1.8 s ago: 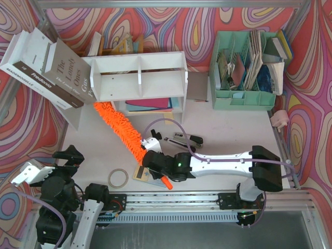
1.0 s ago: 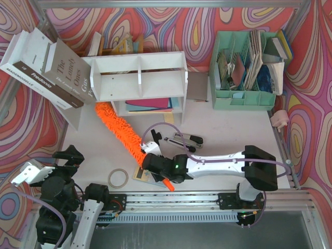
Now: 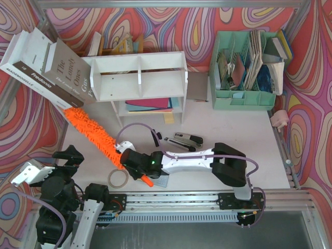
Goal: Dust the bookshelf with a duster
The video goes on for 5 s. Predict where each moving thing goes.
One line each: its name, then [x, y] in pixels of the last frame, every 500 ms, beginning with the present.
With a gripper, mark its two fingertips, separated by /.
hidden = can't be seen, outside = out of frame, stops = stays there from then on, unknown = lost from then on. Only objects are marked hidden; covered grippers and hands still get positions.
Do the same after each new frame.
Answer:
orange fluffy duster: [105, 143] [110, 144] [105, 135] [108, 137] [108, 134] [113, 138] [121, 134] [131, 139] [145, 150] [155, 151] [160, 150]
robot's right gripper: [130, 174]/[134, 170] [134, 173]/[137, 170] [127, 163]/[131, 160] [131, 167]/[134, 164] [126, 161]/[130, 158] [137, 166]/[141, 163] [135, 162]/[139, 159] [152, 168]/[155, 165] [172, 177]/[175, 174] [180, 180]/[183, 176] [190, 181]/[193, 178]

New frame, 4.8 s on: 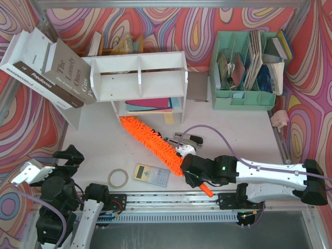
orange fluffy duster: [161, 150] [159, 149] [165, 148] [164, 148] [162, 148] [175, 146] [172, 148] [186, 148] [187, 148] [184, 148] [175, 145]
robot's right gripper: [187, 182]/[190, 179] [184, 181]/[188, 178] [178, 178]/[182, 175] [180, 179]/[184, 176] [175, 178]/[179, 175] [182, 177]/[186, 176] [181, 177]/[185, 175] [189, 179]/[194, 179] [190, 172]/[194, 171] [187, 176]/[192, 176] [180, 173]/[184, 172]

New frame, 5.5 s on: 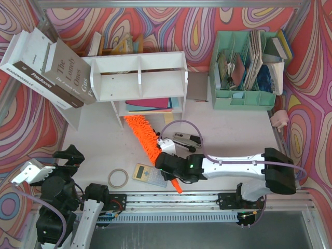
robot's right gripper: [162, 174]/[166, 172] [163, 177]/[167, 175] [166, 178]/[170, 176] [171, 184]/[175, 181] [168, 178]/[172, 175] [166, 173]/[169, 171] [162, 171]/[166, 169] [162, 170]/[166, 168] [170, 181]/[174, 178] [166, 175]/[170, 172] [170, 179]/[173, 176]

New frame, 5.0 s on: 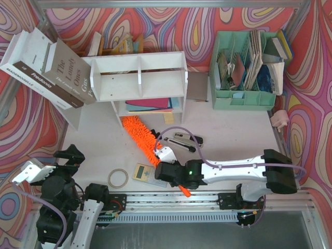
orange fluffy duster: [153, 150] [154, 158] [150, 161] [149, 150] [144, 146] [133, 149] [116, 139] [115, 121] [135, 89] [106, 81] [112, 87]
robot's right gripper: [170, 179]/[173, 176] [178, 183]/[182, 180] [179, 189]/[182, 185] [176, 175]/[180, 171] [175, 177]/[179, 173] [169, 175]/[172, 171] [158, 168]/[160, 163] [151, 152]/[154, 147] [167, 137]/[171, 133] [133, 130]/[138, 126] [132, 129]/[137, 126]

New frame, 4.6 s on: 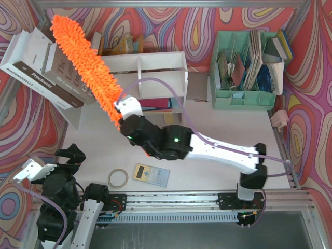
orange fluffy duster: [99, 81] [115, 88] [146, 76] [117, 90] [125, 88] [154, 73] [154, 80] [171, 76] [186, 79] [191, 92] [196, 105]
robot's right gripper: [127, 129]/[132, 126] [135, 128]/[140, 125] [156, 120]/[162, 118] [134, 129]/[139, 126] [140, 131]/[145, 129] [162, 118]/[167, 117] [163, 122]/[168, 120] [176, 120]/[181, 119] [193, 112]/[199, 112] [204, 127]/[209, 126] [198, 143]/[203, 143]

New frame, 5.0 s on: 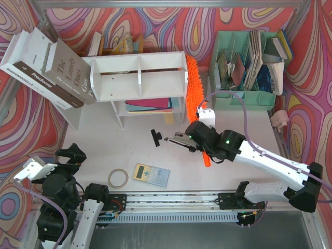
orange fluffy duster: [196, 105] [196, 106] [196, 114] [195, 124] [199, 95] [196, 114] [194, 118] [208, 87] [203, 79] [177, 84] [139, 99]
robot's left gripper: [59, 159]/[74, 143] [59, 159]/[74, 143] [59, 159]/[74, 143] [61, 157]/[75, 142] [61, 157]/[76, 142] [61, 157]/[76, 142] [62, 156]/[78, 141] [74, 148]/[91, 135] [87, 146]/[102, 134] [96, 126]/[110, 114] [105, 109]/[112, 100]
robot's right gripper: [198, 141]/[203, 141] [196, 150]/[201, 150] [196, 134]/[201, 134] [198, 157]/[203, 157] [197, 135]/[202, 135] [198, 150]/[203, 149] [197, 152]/[202, 151] [209, 129]/[214, 130] [203, 133]/[208, 132] [185, 133]/[189, 130] [170, 142]/[173, 138]

